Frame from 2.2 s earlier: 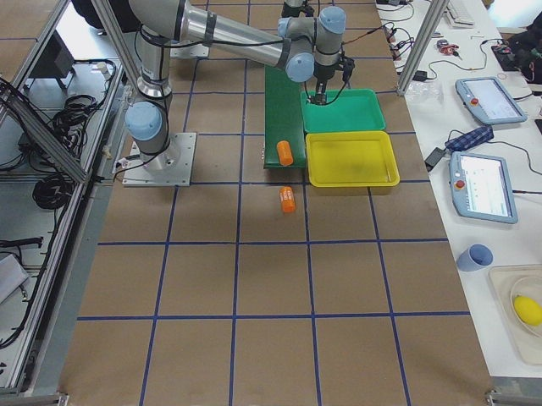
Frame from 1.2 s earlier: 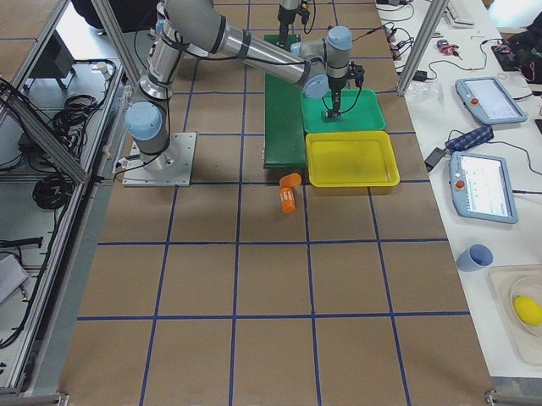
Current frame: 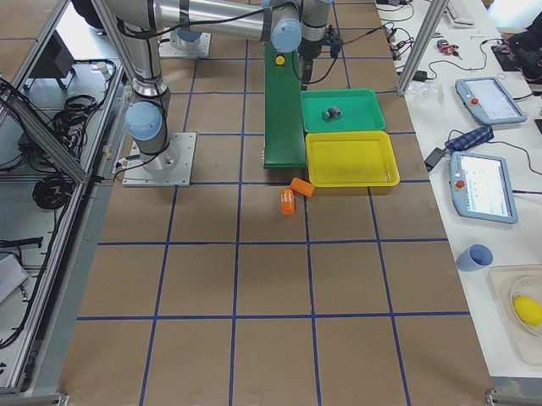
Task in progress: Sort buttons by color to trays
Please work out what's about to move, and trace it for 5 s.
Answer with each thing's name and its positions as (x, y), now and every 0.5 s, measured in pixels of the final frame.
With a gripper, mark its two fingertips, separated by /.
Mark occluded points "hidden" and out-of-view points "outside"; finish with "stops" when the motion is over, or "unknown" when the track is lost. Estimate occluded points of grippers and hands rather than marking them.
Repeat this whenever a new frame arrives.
yellow push button: (280, 58) (280, 61) (280, 64) (280, 67) (280, 70) (280, 73) (281, 76) (281, 79) (281, 82) (281, 84) (281, 87)
robot's left gripper: (301, 2)/(301, 8) (307, 0)/(307, 6) (307, 3)/(307, 9) (306, 0)/(305, 7) (304, 1)/(303, 7) (304, 4)/(303, 10) (303, 6)/(302, 11) (297, 7)/(297, 12) (286, 20)/(288, 26) (279, 33)/(282, 40) (282, 40)/(284, 48)
robot's right gripper: (304, 74)/(303, 89) (304, 73)/(303, 88) (303, 73)/(302, 89) (302, 75)/(301, 90) (302, 77)/(300, 92) (305, 79)/(295, 91) (306, 80)/(290, 90) (302, 80)/(283, 86) (296, 80)/(277, 85) (295, 82)/(275, 86) (291, 84)/(272, 87)

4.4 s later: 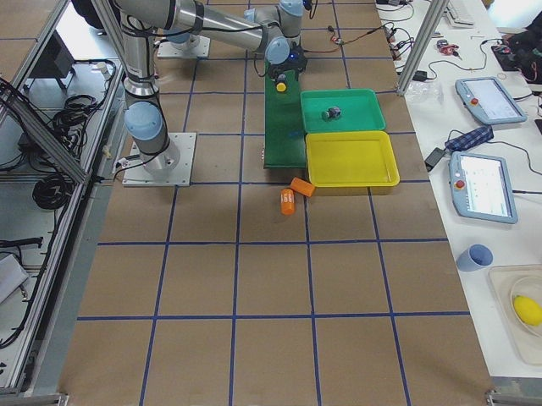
yellow push button: (281, 84) (281, 87) (281, 90) (283, 93) (293, 96) (302, 100) (316, 115) (336, 142) (340, 153) (340, 162) (340, 162)
robot's left gripper: (279, 30)/(282, 38) (282, 40)/(284, 47) (284, 36)/(286, 45) (285, 29)/(288, 38) (291, 12)/(293, 19) outside outside outside outside outside outside
robot's right gripper: (295, 81)/(276, 86) (292, 84)/(272, 87) (289, 87)/(270, 90) (289, 90)/(272, 92) (289, 92)/(279, 93) (301, 94)/(292, 97) (324, 120)/(317, 125) (341, 141)/(337, 148) (344, 150)/(342, 158) (340, 138)/(340, 152) (323, 109)/(321, 127)

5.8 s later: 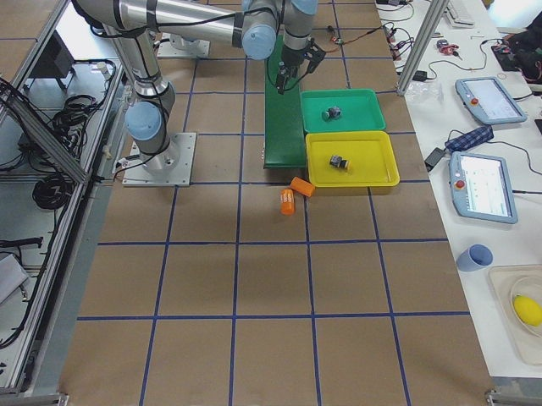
yellow push button: (284, 71) (284, 75) (285, 78) (285, 81) (285, 83) (285, 87) (285, 90) (285, 93) (287, 96) (301, 88) (318, 99)
robot's left gripper: (297, 4)/(295, 7) (290, 21)/(290, 24) (285, 34)/(286, 38) (280, 41)/(280, 45) (284, 38)/(284, 46) (289, 25)/(290, 35) (289, 13)/(290, 23) outside/(293, 5) outside outside outside
robot's right gripper: (293, 78)/(281, 93) (293, 75)/(278, 87) (300, 80)/(284, 91) (295, 85)/(277, 93) (298, 82)/(280, 88) (303, 79)/(284, 86) (298, 83)/(280, 88) (295, 89)/(277, 93) (291, 98)/(283, 99) (302, 86)/(293, 89) (322, 102)/(316, 107)

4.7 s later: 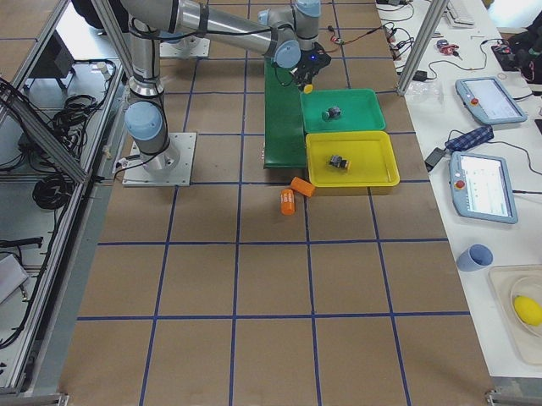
yellow push button: (306, 85) (325, 108) (341, 130) (347, 144) (351, 152) stops
green push button: (279, 61) (279, 64) (279, 66) (279, 70) (279, 73) (279, 76) (280, 79) (280, 82) (280, 85) (280, 88) (280, 92)
robot's right gripper: (308, 86)/(301, 90) (331, 113)/(326, 119) (347, 132)/(345, 139) (351, 139)/(348, 152) (344, 117)/(339, 134) (319, 89)/(313, 106) (304, 82)/(300, 99) (296, 84)/(293, 100) (295, 82)/(296, 97) stops

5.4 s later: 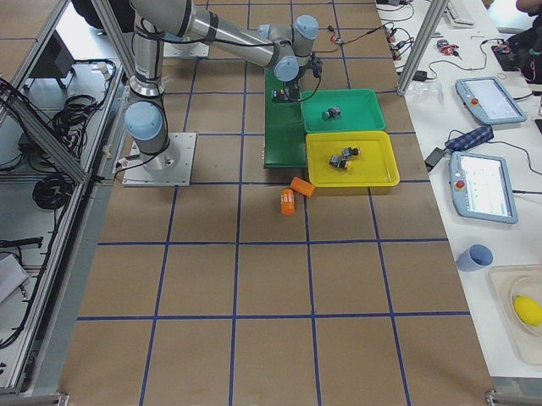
green push button: (280, 95) (280, 95) (291, 97) (310, 101) (327, 105) (334, 114) (340, 120) stops
robot's right gripper: (288, 87)/(290, 102) (283, 96)/(283, 101) (289, 92)/(289, 97) (318, 94)/(319, 99) (341, 111)/(343, 115) (343, 112)/(345, 117) (341, 103)/(346, 117) (321, 83)/(324, 99) (299, 62)/(302, 79) (281, 54)/(282, 71) (276, 56)/(276, 73)

